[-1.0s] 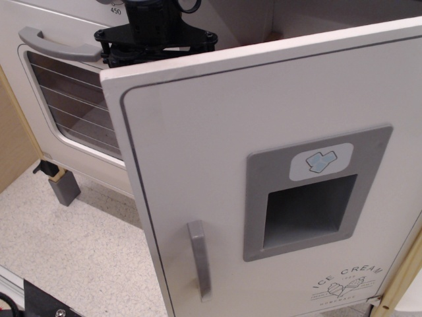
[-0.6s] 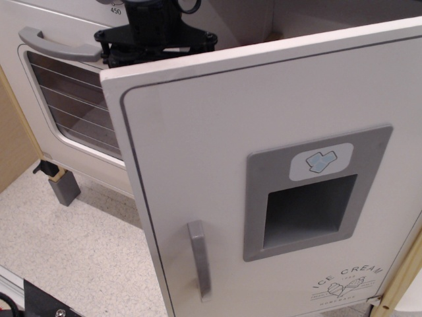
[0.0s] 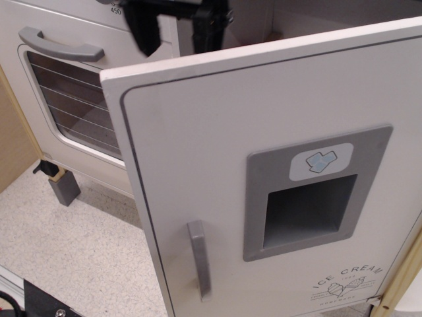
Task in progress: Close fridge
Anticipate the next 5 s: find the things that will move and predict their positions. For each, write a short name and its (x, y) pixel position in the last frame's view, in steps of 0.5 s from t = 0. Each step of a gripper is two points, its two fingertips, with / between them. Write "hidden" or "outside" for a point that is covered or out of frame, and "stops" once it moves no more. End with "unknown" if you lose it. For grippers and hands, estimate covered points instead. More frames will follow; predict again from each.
white toy fridge door: (270, 180) (270, 180) (270, 180) (270, 180) (270, 180) (269, 168) (268, 155) (268, 155) (268, 155) (268, 153) (279, 134)
black robot gripper: (149, 55)/(205, 58) (175, 19)/(225, 32) (178, 5)/(226, 19) (168, 46)/(205, 79) (164, 56)/(199, 96) (166, 35)/(204, 69) (162, 1)/(203, 28) (163, 36)/(202, 75) (185, 143)/(225, 203) (231, 184)/(277, 227) (237, 166)/(284, 197)

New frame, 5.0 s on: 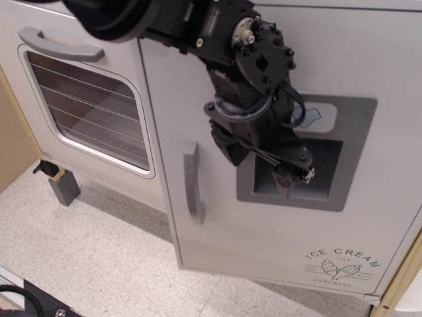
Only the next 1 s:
white toy fridge door: (279, 134) (289, 122) (295, 114)
black robot gripper: (237, 166)/(284, 197) (239, 132)/(289, 157) (240, 110)/(291, 127)

